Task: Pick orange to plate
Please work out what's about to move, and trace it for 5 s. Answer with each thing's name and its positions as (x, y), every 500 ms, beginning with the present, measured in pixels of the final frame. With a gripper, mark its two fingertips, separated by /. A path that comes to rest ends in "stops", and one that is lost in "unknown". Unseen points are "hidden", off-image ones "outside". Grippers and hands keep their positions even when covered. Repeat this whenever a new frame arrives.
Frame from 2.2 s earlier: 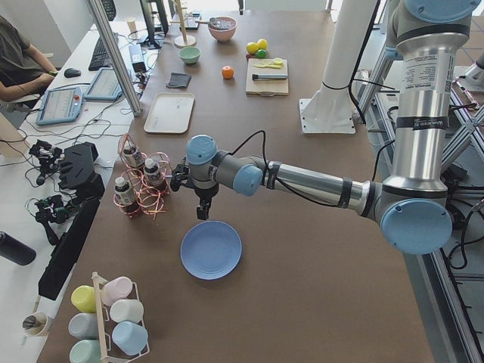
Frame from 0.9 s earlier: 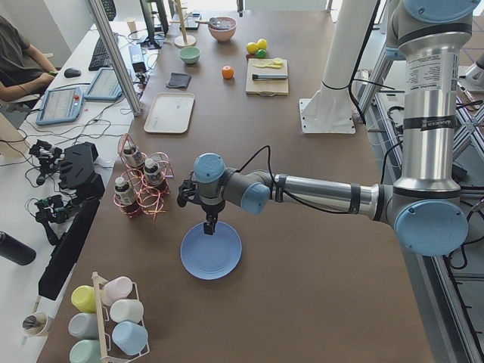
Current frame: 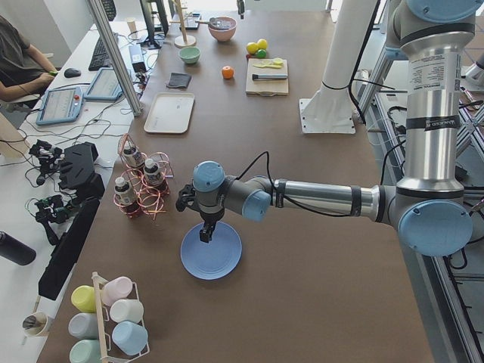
blue plate: (211, 250) (211, 250) (211, 250) (211, 250) (211, 250) (211, 250) (210, 217) (210, 179) (212, 144) (224, 123) (231, 119)
left gripper: (205, 242)/(207, 238) (202, 266)/(204, 262) (196, 287)/(199, 283) (196, 290)/(199, 286) (196, 290)/(199, 286) (197, 290)/(200, 286) (202, 253)/(204, 248) (208, 209)/(209, 205) (215, 169)/(215, 165) (232, 143)/(232, 139) (239, 137)/(239, 133)
right gripper: (242, 19)/(242, 17) (242, 21)/(242, 18) (242, 21)/(242, 19) (242, 21)/(242, 19) (242, 21)/(242, 19) (242, 21)/(242, 19) (237, 29)/(237, 26) (230, 37)/(230, 34) (225, 46)/(225, 43) (225, 60)/(225, 57) (226, 67)/(226, 63)

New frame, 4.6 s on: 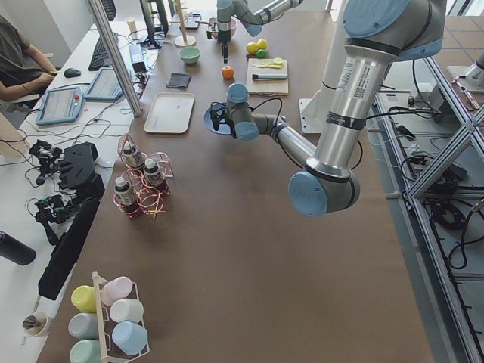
blue plate: (226, 119) (231, 119) (237, 118) (241, 118) stops
orange: (228, 73) (228, 73) (228, 73) (229, 77) (233, 90) (237, 103) (238, 110) stops
left gripper: (234, 138)/(234, 135) (240, 136)/(240, 133) (246, 134)/(246, 131) (247, 138)/(247, 135) (235, 156)/(235, 153) (223, 174)/(224, 170) (217, 181)/(218, 177) (214, 182)/(215, 178) (200, 201)/(201, 197) (191, 225)/(192, 221) (195, 244)/(197, 239)
right gripper: (225, 63)/(225, 60) (226, 68)/(226, 64) (227, 73)/(227, 68) (229, 80)/(229, 75) (232, 94)/(233, 88) (236, 107)/(237, 101) (235, 110)/(237, 105) (232, 107)/(233, 103) (225, 74)/(225, 71) (220, 46)/(220, 43) outside

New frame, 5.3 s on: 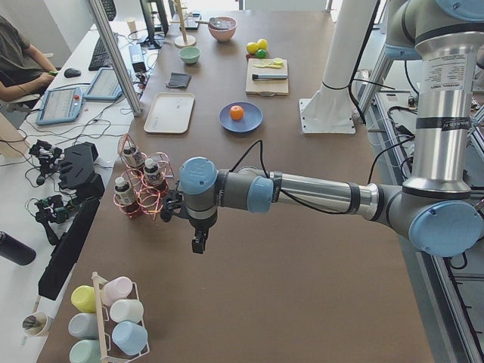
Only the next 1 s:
left gripper: (197, 253)/(199, 249) (202, 260)/(203, 256) (204, 263)/(205, 258)

